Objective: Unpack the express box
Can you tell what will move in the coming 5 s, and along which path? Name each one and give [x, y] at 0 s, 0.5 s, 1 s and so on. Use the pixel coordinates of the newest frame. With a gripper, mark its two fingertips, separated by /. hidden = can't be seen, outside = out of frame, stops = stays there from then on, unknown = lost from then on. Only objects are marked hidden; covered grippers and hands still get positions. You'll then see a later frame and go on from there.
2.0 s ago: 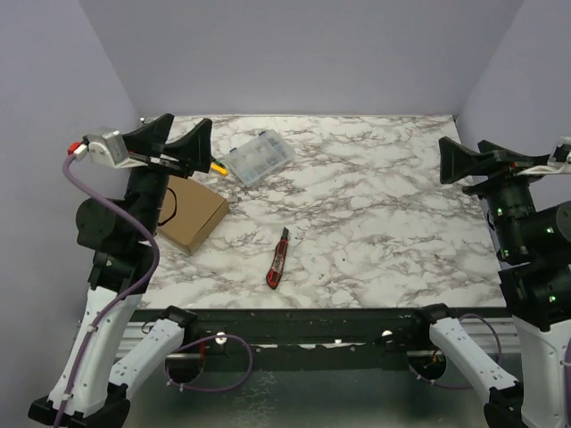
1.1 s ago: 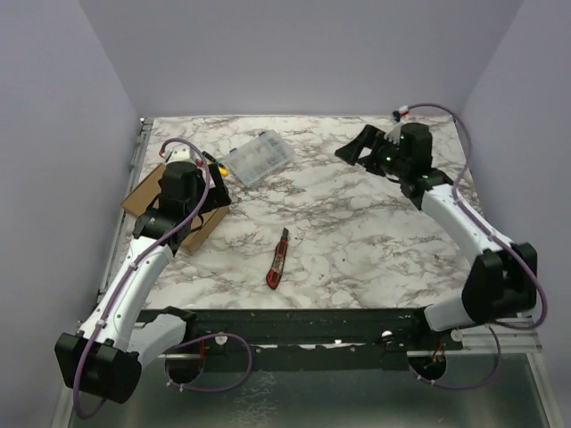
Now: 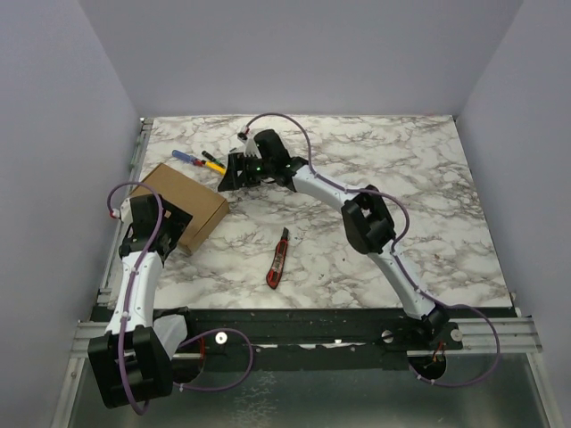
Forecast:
brown cardboard box: [176, 207] [178, 209] [211, 214] [233, 218] [237, 217] [240, 216] [241, 216] [241, 216] [244, 214] [251, 210] [258, 204]
robot's left gripper: [170, 243]/[187, 218] [183, 246]/[198, 223] [234, 251]/[252, 233] [255, 229]/[280, 220] [177, 205]/[204, 190] [184, 223]/[208, 208] [187, 224]/[212, 210] [191, 230]/[215, 214] [195, 221]/[218, 206] [196, 197]/[218, 181] [209, 190]/[230, 173]
robot's right gripper: [218, 191]/[232, 188] [217, 207]/[226, 205] [251, 205]/[264, 203] [283, 198]/[306, 195] [289, 217]/[312, 211] [270, 233]/[290, 223] [275, 241]/[295, 233] [273, 242]/[291, 235] [274, 238]/[290, 233] [278, 213]/[296, 212] [287, 195]/[306, 199]

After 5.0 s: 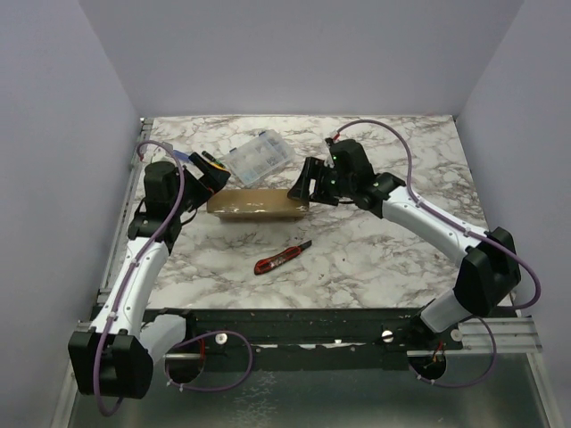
brown cardboard box: [258, 204] [265, 202] [267, 203] [266, 197] [265, 191] stops
red and black utility knife: [281, 258] [281, 258] [281, 258] [281, 258] [281, 258] [281, 258] [281, 258] [281, 258] [281, 258] [290, 252] [296, 219]
robot's left gripper: [209, 190]/[230, 173] [217, 191]/[233, 168] [217, 188]/[225, 161] [216, 196]/[222, 167] [213, 198]/[227, 173] [194, 184]/[219, 168] [281, 208]/[302, 224] [285, 244]/[309, 261] [281, 252]/[297, 265] [288, 253]/[295, 258] [302, 198]/[311, 198]
robot's right gripper: [287, 195]/[306, 199] [295, 191]/[314, 200] [302, 181]/[317, 199] [301, 162]/[314, 182] [292, 149]/[309, 168] [302, 154]/[326, 159] [338, 190]/[365, 189] [342, 225]/[364, 226] [339, 241]/[360, 243] [337, 248]/[357, 250] [331, 238]/[350, 232]

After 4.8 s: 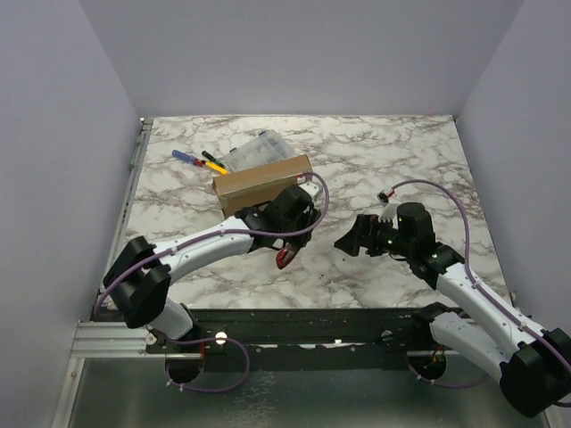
red and black utility knife: [297, 242] [294, 184] [295, 182] [296, 180] [317, 181] [312, 233] [309, 254] [309, 260] [315, 231] [319, 208] [323, 199]
robot's left gripper: [299, 234]/[307, 238] [290, 177]/[295, 171] [290, 178]/[293, 171] [291, 175]/[293, 167] [275, 186]/[288, 167] [277, 191]/[298, 208] [303, 254]/[305, 275] [304, 268]/[304, 272] [310, 240]/[311, 244] [316, 220]/[316, 223] [319, 216]/[320, 219]
robot's right gripper: [336, 243]/[356, 241] [313, 231]/[328, 215] [294, 208]/[314, 197] [296, 197]/[309, 192] [320, 194]/[326, 192] [319, 244]/[322, 241] [315, 270]/[316, 266] [318, 276]/[319, 265] [319, 236]/[331, 218] [313, 209]/[314, 196] [305, 200]/[306, 193]

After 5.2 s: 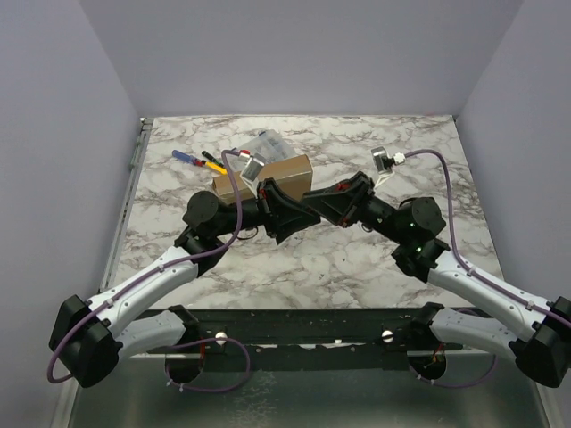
brown cardboard box: [264, 189] [264, 189] [264, 189] [264, 189] [265, 190] [280, 210] [276, 218] stops
red and black utility knife: [325, 196] [319, 172] [353, 161] [360, 169] [357, 172] [355, 172] [339, 170] [337, 165] [333, 161] stops
robot's left gripper: [320, 214]/[320, 217] [281, 175]/[300, 184] [257, 149]/[286, 165] [270, 153]/[291, 175] [280, 162]/[296, 183] [296, 184]/[309, 203] [290, 191]/[304, 209] stops
robot's right gripper: [304, 195]/[304, 193] [321, 151]/[326, 151] [350, 142]/[357, 143] [357, 151]/[363, 151] [354, 153]/[360, 153] [350, 154]/[356, 153] [330, 155]/[337, 153] [329, 149]/[336, 147] [325, 145]/[332, 144] stops

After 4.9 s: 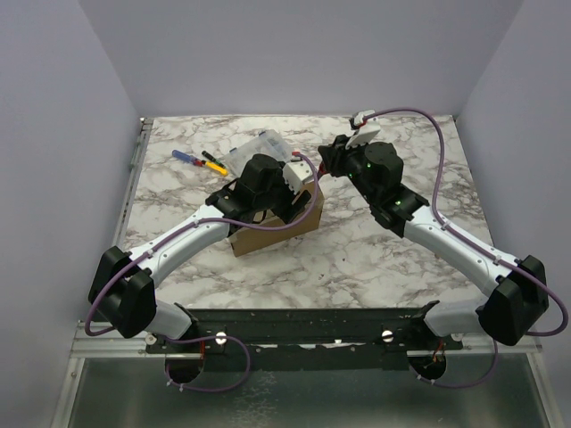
brown cardboard box: [276, 218] [276, 218] [277, 218] [277, 218] [277, 218] [279, 218] [280, 218] [281, 219] [283, 219] [295, 219] [321, 223]
red and black utility knife: [330, 162] [329, 162] [330, 168] [331, 174] [333, 178] [337, 182] [341, 188] [345, 188] [350, 177] [374, 176] [412, 193]
robot's left gripper: [290, 192]/[304, 209] [290, 192]/[304, 209] [291, 191]/[305, 208] [291, 190]/[306, 207] [291, 190]/[305, 206] [292, 190]/[307, 207] [293, 190]/[307, 207] [295, 191]/[309, 208] [298, 190]/[312, 207] [304, 189]/[320, 204] [332, 193]/[356, 211]
robot's right gripper: [322, 147]/[328, 145] [320, 148]/[326, 147] [318, 153]/[324, 152] [321, 160]/[328, 159] [323, 164]/[330, 162] [327, 168]/[334, 167] [330, 173]/[336, 171] [335, 177]/[341, 175] [337, 170]/[344, 169] [375, 148]/[383, 149] [415, 173]/[423, 175]

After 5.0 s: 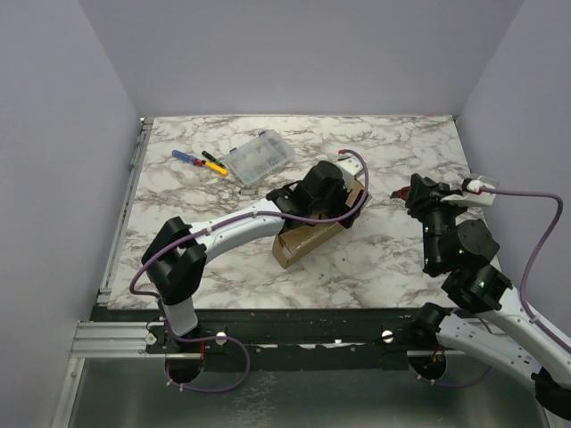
red and black utility knife: [412, 193] [405, 198] [344, 202] [324, 210] [305, 218] [294, 219] [288, 217] [285, 217] [284, 217] [283, 221] [284, 233]
robot's left gripper: [332, 193]/[357, 211] [296, 166]/[324, 179] [255, 204]/[275, 208] [259, 204]/[278, 211] [262, 213]/[278, 219] stops
robot's right gripper: [415, 174]/[423, 176] [402, 179]/[410, 180] [333, 187]/[339, 183] [300, 203]/[305, 198] [287, 205]/[293, 200] [279, 208]/[285, 203] [274, 205]/[280, 200] [271, 204]/[277, 199] [270, 205]/[277, 200] [269, 207]/[276, 203] [268, 218]/[275, 213]

